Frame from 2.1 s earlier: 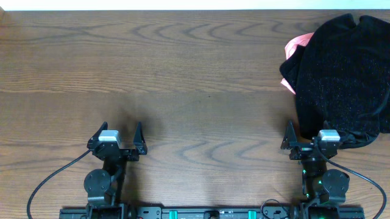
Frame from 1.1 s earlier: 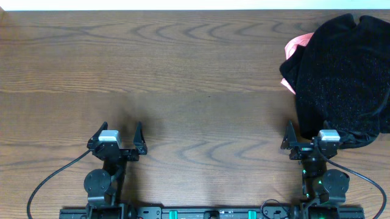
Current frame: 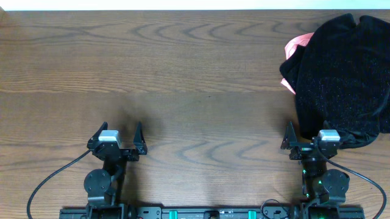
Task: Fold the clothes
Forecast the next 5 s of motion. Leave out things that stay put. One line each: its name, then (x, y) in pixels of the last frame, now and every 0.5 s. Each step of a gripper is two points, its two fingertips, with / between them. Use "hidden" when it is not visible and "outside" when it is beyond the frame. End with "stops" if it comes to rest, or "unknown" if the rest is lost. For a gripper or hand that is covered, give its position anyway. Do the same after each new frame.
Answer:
robot's left gripper: (108, 121)/(140, 122) (108, 121)/(140, 122) (108, 121)/(140, 122) (108, 121)/(140, 122) (113, 120)/(145, 124) (122, 111)/(152, 118) (142, 84)/(167, 89) (178, 80)/(201, 100) (200, 84)/(220, 109) (204, 92)/(223, 111) (205, 91)/(223, 110)
robot's right gripper: (291, 121)/(324, 122) (291, 121)/(324, 122) (295, 120)/(329, 123) (297, 119)/(331, 124) (295, 117)/(330, 119) (294, 116)/(329, 117) (299, 82)/(336, 83) (296, 63)/(332, 66) (336, 69)/(368, 84) (372, 63)/outside (362, 92)/(381, 107)

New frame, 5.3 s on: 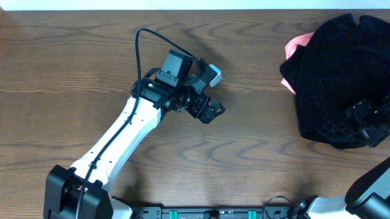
black buttoned skirt: (345, 80) (344, 81) (344, 81) (344, 81) (344, 81) (344, 81) (344, 80) (344, 79) (322, 65) (265, 58) (232, 61)
robot's left gripper: (205, 90)/(224, 110) (204, 90)/(223, 109) (203, 90)/(223, 109) (203, 90)/(223, 109) (203, 91)/(222, 110) (202, 91)/(222, 110) (201, 91)/(221, 110) (201, 92)/(219, 108) (195, 84)/(215, 104) (183, 90)/(204, 111) (181, 80)/(204, 100)
robot's right gripper: (347, 115)/(363, 137) (339, 116)/(351, 136) (341, 103)/(351, 121) (342, 102)/(354, 121) (338, 111)/(350, 129) (338, 114)/(351, 131) (345, 118)/(345, 118) (346, 67)/(346, 67) (307, 11)/(307, 11) outside outside

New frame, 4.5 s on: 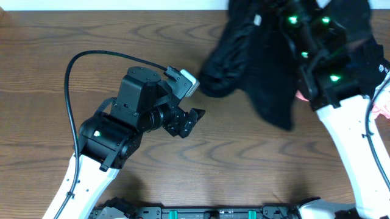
black buttoned skirt: (261, 58) (230, 61) (236, 61) (236, 61) (236, 61) (237, 62) (219, 64) (222, 67) (214, 73) (168, 89) (156, 99)
robot's left gripper: (183, 90)/(204, 111) (182, 79)/(204, 99) (197, 70)/(218, 89) (216, 65)/(237, 81) (207, 66)/(230, 73) (192, 60)/(193, 60) (148, 27)/(149, 27) (139, 26)/(140, 26) (131, 31)/(132, 31) (101, 34)/(102, 34) (117, 27)/(118, 27)
robot's right gripper: outside outside outside outside outside outside outside (306, 3)/(306, 3) (295, 30)/(295, 30) (298, 54)/(298, 54) (254, 53)/(254, 53)

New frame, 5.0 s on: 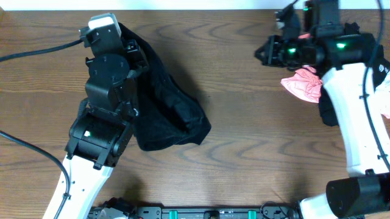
black buttoned skirt: (156, 99) (156, 88) (149, 86) (147, 86) (146, 85) (151, 83) (164, 78) (177, 78) (191, 89) (201, 95) (205, 97)
robot's left gripper: (117, 27)/(118, 27) (92, 15)/(93, 14) (89, 14)/(90, 13) (88, 16)/(89, 15) (87, 16)/(88, 15) (88, 22)/(89, 22) (89, 29)/(90, 29) (67, 44)/(69, 44) (99, 50)/(100, 50) (116, 46)/(117, 46) (114, 63)/(128, 62)
robot's right gripper: (254, 53)/(254, 53) (220, 61)/(220, 61) (197, 79)/(197, 79) (170, 109)/(182, 107) (162, 124)/(171, 116) (182, 102)/(182, 102) (234, 38)/(234, 38) (250, 24)/(250, 24) (274, 63)/(274, 63) (277, 58)/(277, 58) (273, 54)/(273, 54)

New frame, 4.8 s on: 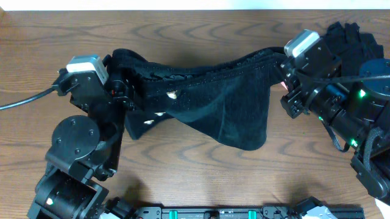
black buttoned skirt: (202, 94) (210, 101) (218, 107) (221, 109) (221, 110) (221, 110) (221, 112) (221, 113) (218, 108) (205, 73) (265, 95)
robot's left gripper: (112, 55)/(124, 54) (124, 72)/(144, 72) (137, 70)/(161, 73) (163, 54)/(183, 60) (173, 40)/(188, 48) (187, 55)/(198, 65) (190, 58)/(200, 68) (201, 61)/(201, 61) (171, 44)/(171, 45) (127, 11)/(127, 11) (86, 19)/(87, 19)
robot's right gripper: (274, 56)/(274, 56) (272, 51)/(272, 51) (273, 58)/(273, 58) (273, 60)/(273, 60) (270, 59)/(270, 59) (263, 57)/(263, 57) (266, 65)/(266, 65) (266, 69)/(266, 69) (268, 68)/(268, 68) (294, 15)/(294, 15) (329, 21)/(329, 21)

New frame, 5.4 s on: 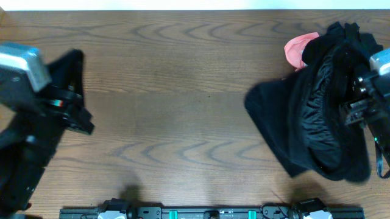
black buttoned skirt: (314, 113) (288, 106) (270, 97) (271, 99) (269, 97) (269, 97) (257, 86) (230, 70) (211, 81) (216, 105) (214, 97)
robot's left gripper: (85, 48)/(86, 48) (170, 65)/(172, 66) (193, 56)/(197, 59) (203, 60)/(217, 67) (212, 78)/(228, 88) (213, 85)/(231, 96) (211, 82)/(211, 82) (149, 27)/(150, 27) (128, 43)/(129, 43) (125, 56)/(126, 57) (139, 15)/(140, 15)
robot's right gripper: (347, 45)/(347, 45) (324, 37)/(324, 37) (295, 23)/(295, 23) (305, 32)/(305, 32) (302, 28)/(302, 28) (302, 28)/(302, 28) (302, 26)/(302, 26) (310, 9)/(310, 9) (332, 29)/(332, 29) (335, 60)/(335, 60) (305, 18)/(305, 18)

